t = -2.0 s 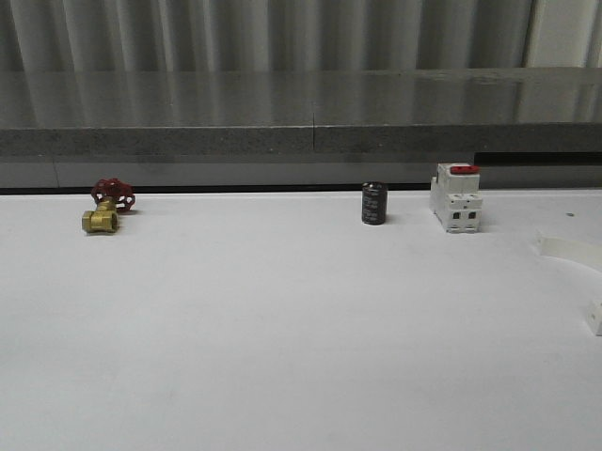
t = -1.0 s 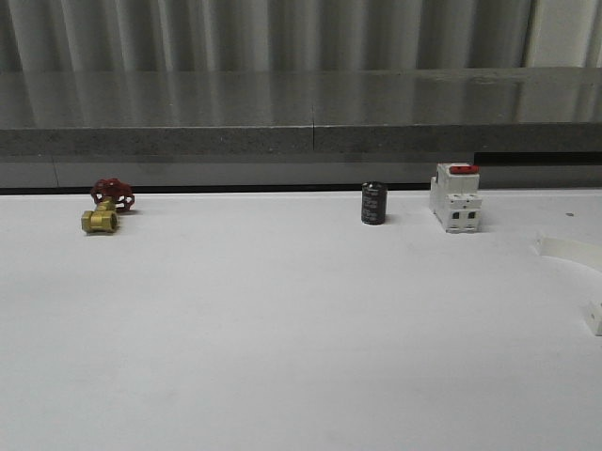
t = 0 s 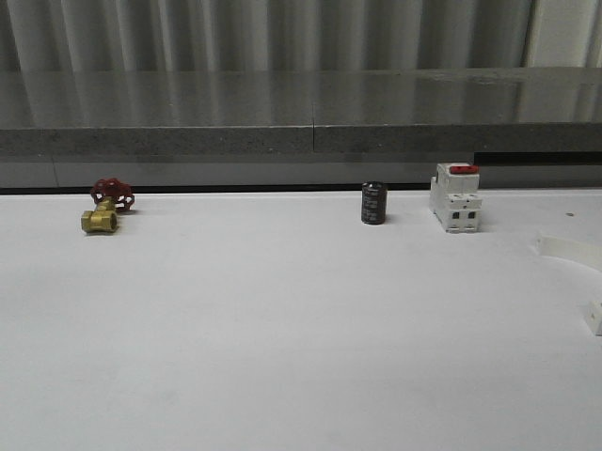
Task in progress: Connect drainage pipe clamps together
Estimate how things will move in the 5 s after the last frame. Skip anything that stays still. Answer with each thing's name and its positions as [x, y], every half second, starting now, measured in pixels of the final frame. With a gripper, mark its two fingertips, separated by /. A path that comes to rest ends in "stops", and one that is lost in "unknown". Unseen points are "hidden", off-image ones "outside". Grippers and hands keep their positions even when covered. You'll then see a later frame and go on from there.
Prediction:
white half-ring pipe clamp: hidden hidden hidden hidden hidden hidden hidden hidden [110, 213] [203, 255] [229, 270]
robot's left gripper: outside outside outside outside outside outside outside outside [26, 201]/[44, 202] [183, 261]/[200, 263] [198, 272]/[215, 273]

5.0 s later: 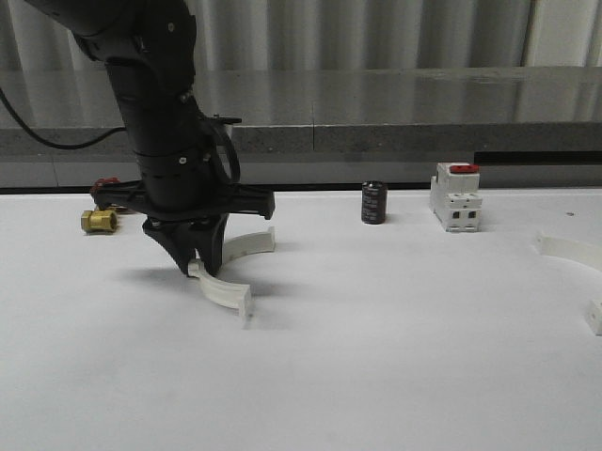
robot's left gripper: [198, 272]/[214, 273] [193, 275]/[213, 277] [168, 268]/[235, 274] [125, 107]/[194, 109] outside outside stops

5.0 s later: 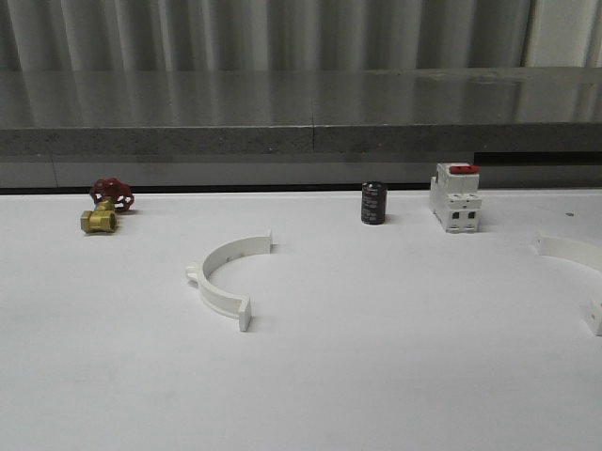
white half-ring pipe clamp: [596, 279] [596, 279] [596, 279] [596, 279] [596, 279] [594, 277] [591, 274] [588, 271] [496, 242] [400, 242] [343, 259]
robot's right gripper: outside outside outside outside outside outside outside outside [522, 262]/[546, 266] [418, 247]/[441, 248] [360, 265]/[382, 266]

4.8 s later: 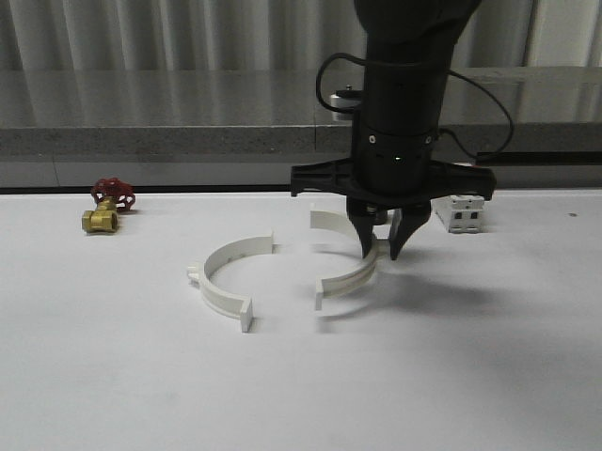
white half-ring pipe clamp: [351, 255] [331, 265] [321, 269] [310, 272] [300, 276] [295, 277] stops
robot's right gripper: [374, 255]/[396, 256] [353, 267]/[374, 268] [349, 264]/[370, 267] [333, 271]/[354, 273] [326, 278]/[346, 281] [321, 279]/[342, 282] [309, 274]/[341, 278] [311, 264]/[358, 268] [291, 176]/[340, 180] [402, 88]/[457, 90] [595, 87]/outside

